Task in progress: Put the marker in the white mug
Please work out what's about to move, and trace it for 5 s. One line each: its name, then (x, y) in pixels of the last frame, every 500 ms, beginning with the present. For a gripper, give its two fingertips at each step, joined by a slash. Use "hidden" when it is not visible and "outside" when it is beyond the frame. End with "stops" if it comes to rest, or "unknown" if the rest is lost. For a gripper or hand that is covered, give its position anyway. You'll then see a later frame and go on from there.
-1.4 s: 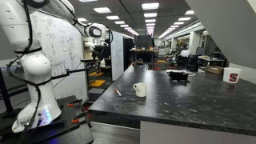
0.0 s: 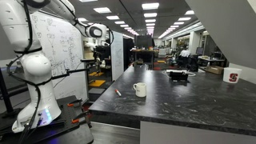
marker with red cap: (118, 93) (118, 93) (118, 93) (118, 93) (118, 93) (118, 93) (118, 93) (118, 93) (118, 93) (119, 93) (123, 89)
gripper: (101, 64)/(95, 62) (108, 67)/(103, 64) (115, 72)/(112, 69) (118, 77)/(117, 73) (118, 83)/(119, 79) (117, 88)/(120, 84) (114, 92)/(118, 87) (113, 93)/(119, 89) (115, 94)/(120, 90) (118, 95)/(122, 92) (121, 94)/(122, 93)

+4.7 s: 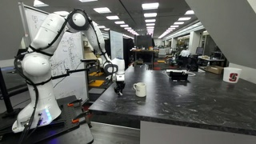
marker with red cap: (119, 93) (126, 86) (132, 80) (139, 74) (146, 75) (146, 78) (146, 80) hidden hidden hidden hidden
gripper: (119, 95)/(121, 93) (124, 92)/(124, 92) (132, 82)/(133, 82) (143, 73)/(144, 72) (150, 72)/(150, 72) (149, 76)/(149, 76) (148, 79)/(148, 79) (146, 80)/(147, 80) (139, 77)/(141, 74) (134, 75)/(136, 72) (132, 73)/(133, 71)

